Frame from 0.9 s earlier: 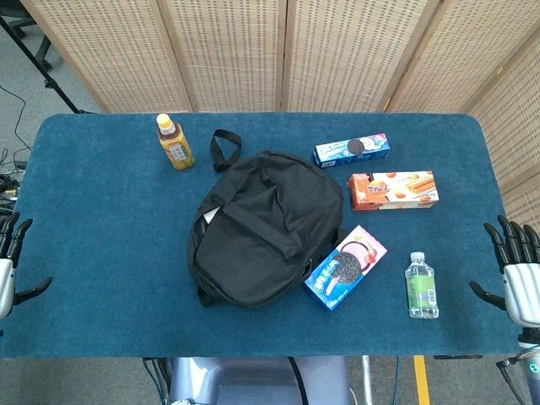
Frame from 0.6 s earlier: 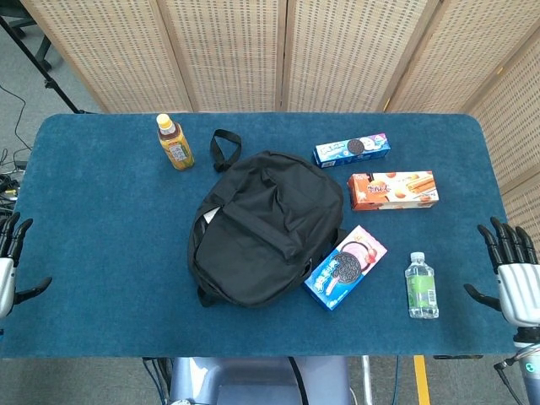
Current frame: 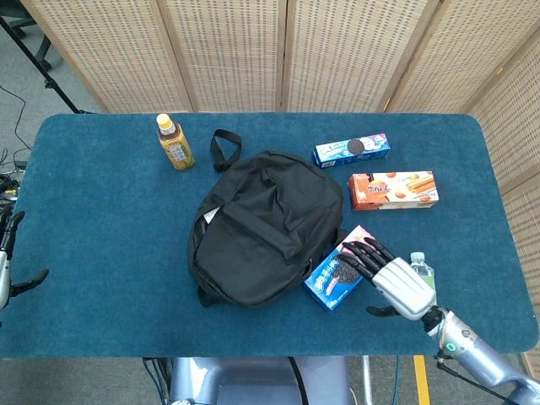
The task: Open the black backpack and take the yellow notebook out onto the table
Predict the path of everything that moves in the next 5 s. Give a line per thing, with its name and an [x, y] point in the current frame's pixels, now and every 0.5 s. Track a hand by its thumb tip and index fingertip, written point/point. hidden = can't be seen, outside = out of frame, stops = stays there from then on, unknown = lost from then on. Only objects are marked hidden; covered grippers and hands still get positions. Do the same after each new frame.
left robot hand: [48, 270]/[24, 212] [45, 267]/[19, 209] [42, 267]/[15, 209] [43, 268]/[16, 209] [73, 269]/[62, 209] [132, 271]/[147, 218] [175, 262]/[199, 222] [213, 262]/[241, 228] [229, 256]/[252, 229] [244, 251]/[263, 231] [254, 248]/[272, 230]
right robot hand: [366, 309]/[338, 256] [314, 324]/[278, 281] [291, 306]/[267, 274] [284, 281]/[273, 263] [292, 256]/[282, 240] [314, 230]/[305, 215] [320, 226]/[311, 211] [321, 227]/[314, 213] stops

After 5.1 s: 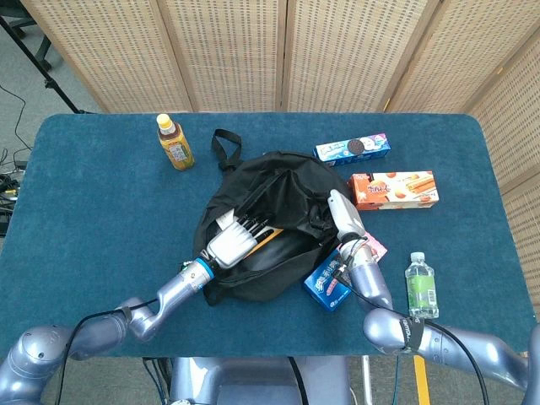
yellow and white notebook: [255, 219] [260, 219] [259, 218] [259, 216] [261, 219] [243, 229] [184, 221] [143, 200] [137, 195] [153, 187] [153, 187]
left robot hand: [256, 247]/[273, 230] [261, 247]/[276, 232] [259, 246]/[273, 236] [256, 241]/[271, 235] [247, 236]/[261, 230] [214, 223]/[223, 217] [156, 196]/[163, 190] [118, 182]/[125, 167] [123, 195]/[129, 153] [128, 197]/[126, 137] [105, 227]/[93, 166]
right robot hand: [324, 226]/[316, 212] [326, 226]/[318, 212] [328, 224]/[321, 209] [331, 222]/[323, 208] [336, 219]/[327, 206] [342, 215]/[334, 202] [345, 214]/[337, 200] [345, 215]/[337, 201] [347, 215]/[339, 201] [348, 215]/[340, 202] [337, 234]/[333, 213]

